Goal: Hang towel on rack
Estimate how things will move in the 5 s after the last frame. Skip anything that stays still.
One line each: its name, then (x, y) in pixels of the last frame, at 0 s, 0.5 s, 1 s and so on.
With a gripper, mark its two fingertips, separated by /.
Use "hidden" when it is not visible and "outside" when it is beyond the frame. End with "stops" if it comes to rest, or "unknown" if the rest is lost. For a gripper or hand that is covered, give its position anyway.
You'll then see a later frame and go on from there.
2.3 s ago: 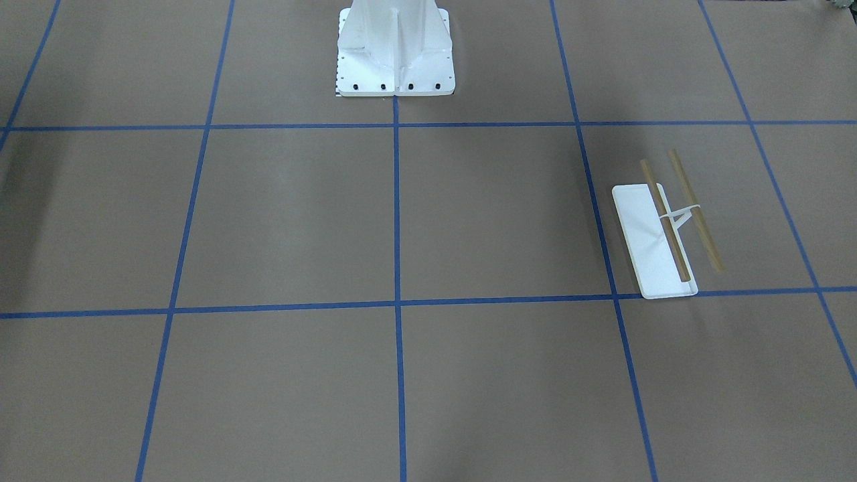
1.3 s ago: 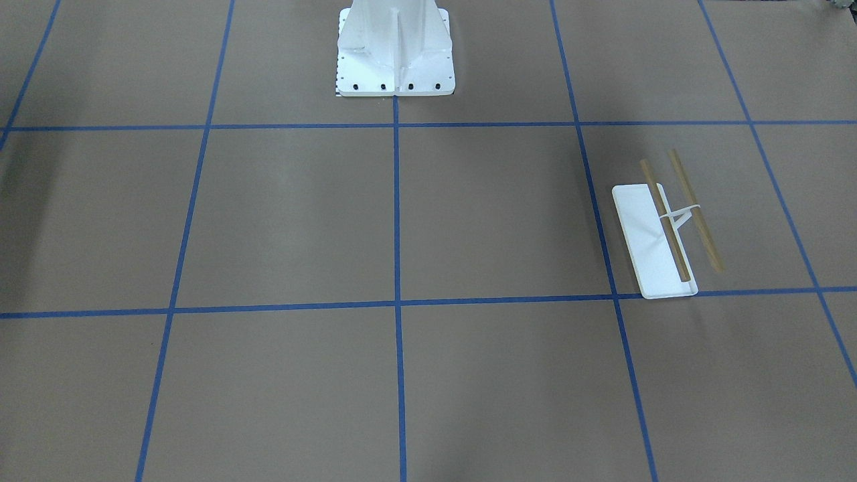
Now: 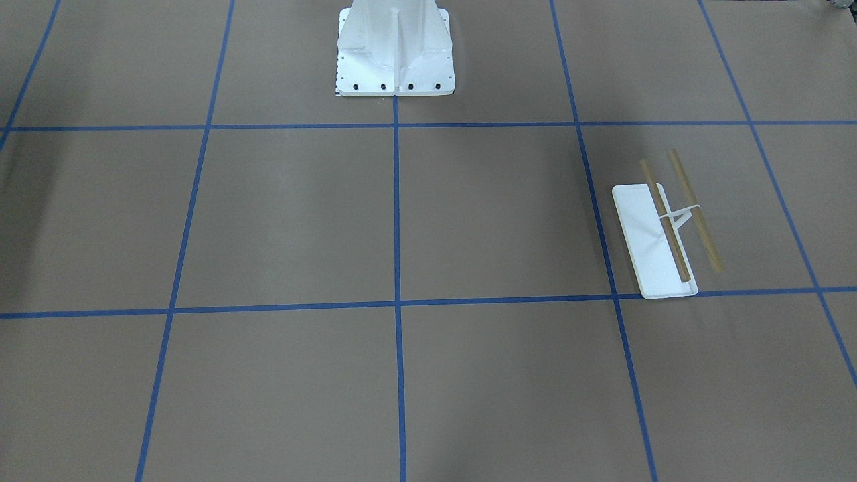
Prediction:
grey and blue towel: hidden hidden hidden hidden hidden hidden hidden hidden hidden (175, 220) (219, 203)
robot's left gripper: outside outside outside outside outside outside outside outside (796, 217)/(750, 228) (626, 212)/(579, 225) (510, 210)/(461, 219)
robot's right gripper: outside outside outside outside outside outside outside outside outside (136, 174)/(135, 174) (258, 132)/(257, 133)

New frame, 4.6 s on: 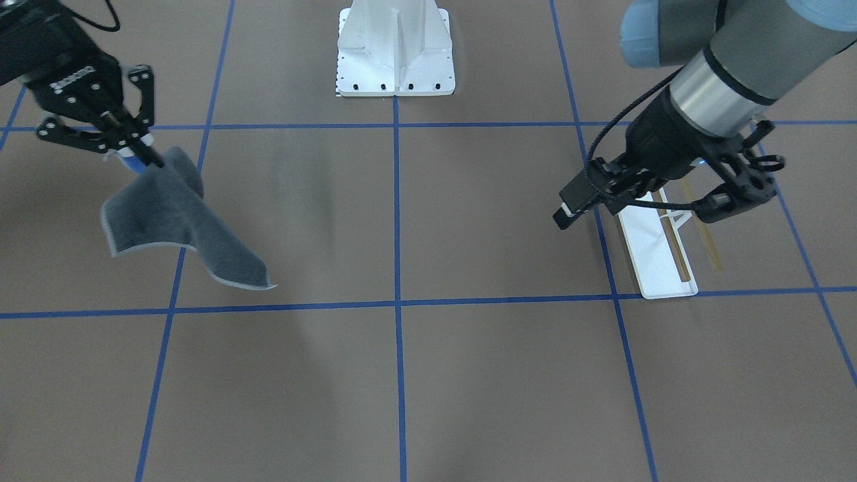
grey and blue towel: (175, 220) (226, 200) (277, 181) (290, 170) (288, 161) (285, 155) (283, 151) (279, 148) (276, 144) (323, 161) (436, 194)
robot's left gripper: (606, 212)/(559, 224) (496, 211)/(447, 218) (416, 216)/(366, 219) (378, 207)/(329, 208) (363, 198)/(314, 199) (353, 195)/(302, 196) (349, 200)/(298, 202) (335, 206)/(305, 207) (321, 212)/(320, 212) (329, 225)/(328, 225) (387, 234)/(386, 234)
robot's right gripper: (162, 164)/(161, 165) (266, 130)/(265, 131) (283, 121)/(282, 122) (283, 119)/(282, 119) (283, 112)/(282, 113) (279, 98)/(278, 98) (279, 94)/(278, 95) (279, 92)/(278, 93) (277, 91)/(276, 91) (259, 78)/(242, 87) (202, 86)/(133, 102)

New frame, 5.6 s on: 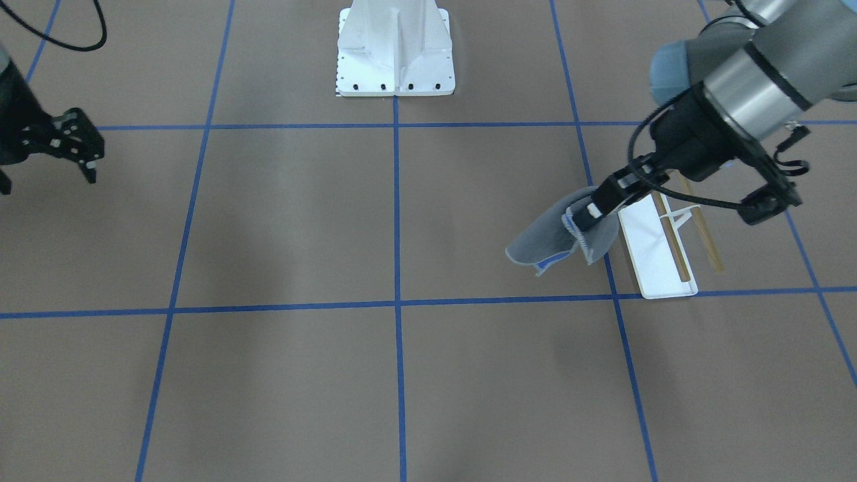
grey and blue towel: (565, 232) (622, 232) (659, 229) (678, 225) (684, 225) (690, 225) stops
robot's left gripper: (577, 226)/(576, 226) (653, 231)/(652, 231) (687, 233)/(686, 233) (728, 224)/(727, 224) (747, 217)/(746, 217) (766, 223)/(753, 225) (814, 215)/(780, 218) outside/(822, 216) outside outside outside
robot's right gripper: (83, 181)/(5, 192) outside outside outside outside outside outside outside outside outside outside

